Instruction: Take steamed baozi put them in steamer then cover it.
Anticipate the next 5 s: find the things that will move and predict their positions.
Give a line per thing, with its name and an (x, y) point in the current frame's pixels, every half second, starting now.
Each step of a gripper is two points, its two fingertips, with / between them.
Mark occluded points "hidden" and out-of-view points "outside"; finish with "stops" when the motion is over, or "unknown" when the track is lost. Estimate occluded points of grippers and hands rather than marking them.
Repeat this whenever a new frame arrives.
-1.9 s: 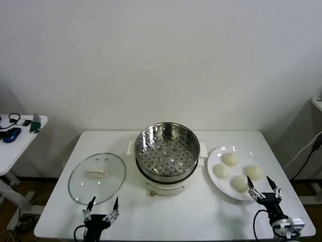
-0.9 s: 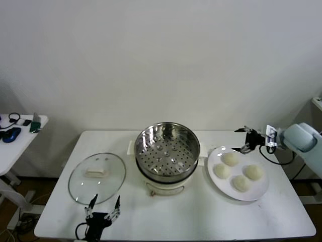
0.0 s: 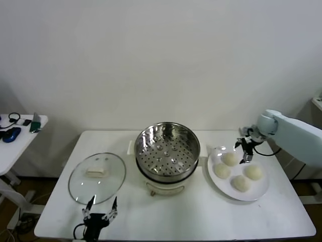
white baozi: (230, 159) (230, 159) (229, 157) (208, 147) (186, 137) (172, 137) (167, 139) stops
robot's right gripper: (231, 150)/(235, 166) (227, 152)/(230, 167) (226, 150)/(229, 162) (209, 116)/(217, 129) (173, 128)/(187, 137) (160, 136)/(174, 141) (156, 135)/(172, 141) (186, 120)/(201, 134) (220, 145)/(228, 163) (219, 160)/(224, 177) (216, 164)/(219, 179)

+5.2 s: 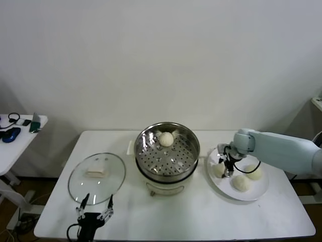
white baozi: (221, 170) (222, 150) (182, 127) (152, 146) (150, 151) stops
white baozi: (242, 183) (242, 183) (242, 183) (242, 183) (242, 183) (242, 183) (242, 183) (242, 183) (242, 183) (241, 181) (229, 150)
robot's left gripper: (91, 194)/(113, 195) (93, 192)/(115, 194) (93, 190)/(116, 191) (92, 190)/(114, 190) (93, 189)/(115, 190) (93, 187)/(115, 188) (94, 187)/(116, 187) (93, 189)/(115, 190) stops
robot's right gripper: (216, 164)/(219, 177) (213, 134)/(216, 148) (165, 125)/(170, 141) (146, 142)/(151, 157) (144, 144)/(148, 160) (166, 133)/(172, 150) (224, 145)/(231, 163) (239, 166)/(245, 185) (238, 174)/(243, 193) (237, 177)/(241, 191) (223, 138)/(231, 151)

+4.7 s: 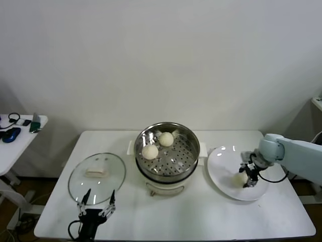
white baozi: (241, 179) (221, 131) (185, 150) (169, 162) (166, 167) stops
white baozi: hidden (254, 172) (254, 172) (254, 172) (254, 172) (254, 172) (254, 172) (254, 172) (254, 172) (251, 166) (236, 146)
robot's right gripper: (235, 169)/(240, 183) (204, 121)/(215, 133) (164, 148)/(180, 154) (157, 164)/(173, 168) (154, 163)/(174, 167) (190, 128)/(208, 140) (242, 141)/(252, 158) (252, 160)/(260, 178) (249, 163)/(256, 180) (249, 166)/(254, 179) (234, 136)/(239, 149)

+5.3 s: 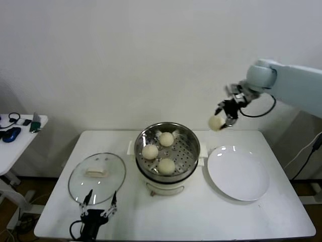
white baozi: (216, 123) (193, 140) (183, 151) stops
robot's left gripper: (95, 190)/(117, 192) (92, 190)/(115, 192) (92, 191)/(114, 192) (91, 190)/(114, 191) (93, 187)/(115, 189) (93, 184)/(115, 186) (88, 180)/(111, 182) (70, 177)/(93, 183) (81, 174)/(92, 184) (88, 170)/(93, 181) (90, 162)/(94, 173)
robot's right gripper: (209, 116)/(214, 131) (180, 135)/(186, 149) (178, 145)/(184, 158) (176, 139)/(183, 156) (177, 108)/(176, 127) (208, 98)/(196, 114) (239, 116)/(221, 127) (250, 163)/(231, 169) (245, 183)/(226, 187) (244, 190)/(224, 193) (244, 194)/(225, 197)

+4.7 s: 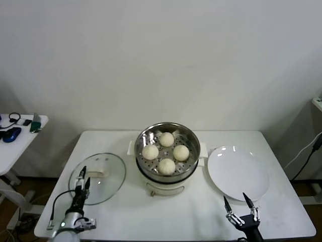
glass lid with white handle: (97, 178) (97, 178) (96, 178) (90, 174) (89, 168) (109, 154) (132, 145) (154, 146) (164, 148) (167, 149) (167, 149)
robot's left gripper: (88, 167)/(92, 177) (91, 160)/(95, 171) (93, 163)/(96, 169) (94, 165)/(95, 166) (77, 151)/(78, 152) (90, 128)/(91, 129) (126, 128)/(126, 130) (152, 128)/(152, 129) (163, 131)/(163, 132) (163, 134)/(164, 135) (163, 135)/(164, 137)
robot's right gripper: (244, 192)/(224, 195) (245, 195)/(225, 198) (244, 196)/(224, 199) (243, 196)/(223, 199) (246, 194)/(226, 196) (246, 192)/(225, 194) (248, 192)/(228, 194) (251, 193)/(231, 195) (253, 195)/(232, 196) stops

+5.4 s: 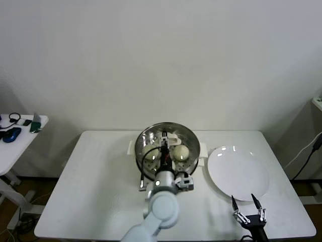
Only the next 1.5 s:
robot's left gripper: (165, 131)/(167, 140) (145, 131)/(156, 146) (93, 146)/(115, 152) (90, 166)/(110, 167)
robot's right gripper: (253, 193)/(232, 195) (254, 190)/(233, 191) (256, 188)/(234, 188) (255, 186)/(234, 186)

